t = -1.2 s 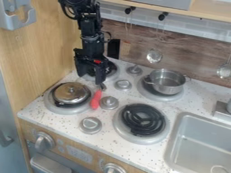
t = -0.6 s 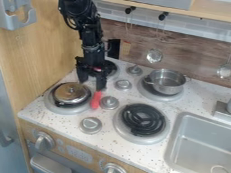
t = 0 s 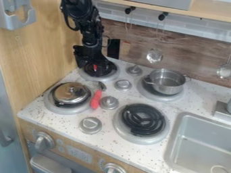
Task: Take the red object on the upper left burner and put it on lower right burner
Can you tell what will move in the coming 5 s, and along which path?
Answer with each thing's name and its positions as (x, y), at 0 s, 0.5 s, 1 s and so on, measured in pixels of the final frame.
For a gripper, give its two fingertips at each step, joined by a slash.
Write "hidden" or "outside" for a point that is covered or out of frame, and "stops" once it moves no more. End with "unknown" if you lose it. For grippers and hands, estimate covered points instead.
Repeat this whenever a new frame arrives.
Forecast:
red and white toy sushi: (97, 65) (97, 65) (97, 65) (98, 65) (99, 66) (99, 68) (100, 69) (113, 81) (134, 103) (134, 112) (133, 120)
black robot gripper: (80, 67)/(100, 75) (81, 65)/(102, 71) (84, 66)/(103, 70) (88, 68)/(105, 71) (90, 70)/(107, 71) (91, 72)/(107, 73) (93, 72)/(107, 74) (107, 84)/(120, 87) (128, 104)/(140, 112) (127, 113)/(140, 121) (125, 122)/(139, 130)

